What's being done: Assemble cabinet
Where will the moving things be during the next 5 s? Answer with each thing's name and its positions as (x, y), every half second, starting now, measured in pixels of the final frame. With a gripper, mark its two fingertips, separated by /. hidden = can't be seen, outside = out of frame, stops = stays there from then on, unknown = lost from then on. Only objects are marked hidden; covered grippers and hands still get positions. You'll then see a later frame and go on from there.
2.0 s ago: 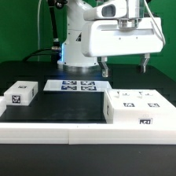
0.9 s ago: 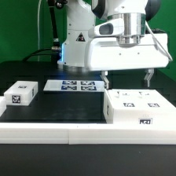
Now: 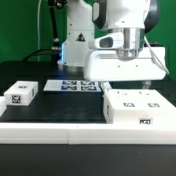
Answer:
white cabinet body with doors: (138, 107) (138, 107) (138, 107) (137, 106) (137, 106) (136, 105) (137, 98) (136, 94) (136, 94) (135, 93) (134, 93)
gripper: (109, 100)/(140, 99) (105, 105)/(136, 104) (109, 106)/(136, 105) (120, 106)/(127, 106) (119, 106)/(127, 106) (118, 98)/(125, 98) (119, 80)/(127, 80) (120, 76)/(128, 76) (122, 69)/(130, 69) (123, 64)/(132, 64) (123, 63)/(131, 63)

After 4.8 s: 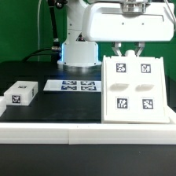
white cabinet body with doors: (134, 93) (134, 93) (135, 95) (136, 97) stops
gripper: (123, 63)/(131, 63) (124, 60)/(132, 60) (124, 55)/(134, 55) (114, 55)/(143, 55) (111, 55)/(146, 55) (93, 61)/(127, 62) (89, 61)/(122, 62) (41, 68)/(75, 68) (24, 69)/(57, 69) (3, 76)/(36, 76) (1, 85)/(33, 85)

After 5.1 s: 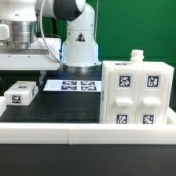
white rectangular cabinet top: (21, 93) (21, 93) (23, 93) (24, 89) (41, 62) (59, 45) (81, 37) (103, 32) (116, 34) (129, 40) (138, 43)
gripper: (2, 86)/(34, 85) (5, 90)/(36, 90) (10, 91)/(32, 91) (10, 90)/(32, 90) (25, 59)/(48, 59) (47, 39)/(72, 40) (51, 41)/(76, 41) (93, 27)/(122, 29) (96, 31)/(124, 33) (115, 34)/(145, 35) (123, 40)/(153, 41)

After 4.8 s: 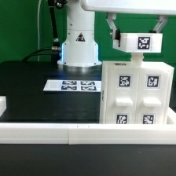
white cabinet body with doors: (136, 97) (135, 96) (135, 96) (136, 96) (137, 97) (137, 97) (137, 97) (134, 97) (133, 97) (140, 97) (146, 97)
white rectangular cabinet top: (138, 43) (139, 44) (139, 45) (141, 49) (141, 49) (141, 50) (140, 50) (137, 51) (133, 51) (138, 49) (145, 47)
gripper: (120, 39)/(150, 40) (123, 40)/(153, 41) (121, 43)/(150, 44) (123, 47)/(152, 47) (120, 47)/(156, 48) (116, 44)/(158, 46) (114, 43)/(156, 45) (127, 41)/(149, 42) (138, 37)/(146, 37) (141, 36)/(149, 35) (146, 34)/(153, 32)

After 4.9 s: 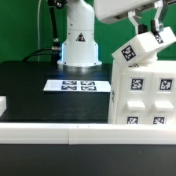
gripper: (146, 34)/(154, 32) (144, 33)/(154, 29) (134, 38)/(166, 24) (129, 35)/(168, 17) (124, 32)/(161, 14) (122, 34)/(158, 16) (123, 45)/(156, 30) (131, 53)/(164, 41) (132, 55)/(164, 44) (135, 54)/(158, 46) (137, 54)/(157, 46)

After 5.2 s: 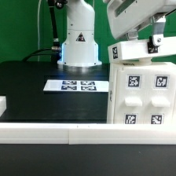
white rectangular cabinet top: (147, 49) (145, 49) (143, 49) (143, 50) (143, 50) (143, 50) (143, 48) (142, 49) (142, 50) stops
gripper: (140, 54)/(155, 47) (147, 54)/(148, 49) (151, 52)/(142, 51) (151, 52)/(138, 51) (154, 39)/(141, 33) (149, 40)/(150, 32) (144, 43)/(164, 30) (135, 40)/(174, 26) (125, 42)/(169, 29) (123, 41)/(162, 33) (130, 43)/(156, 39)

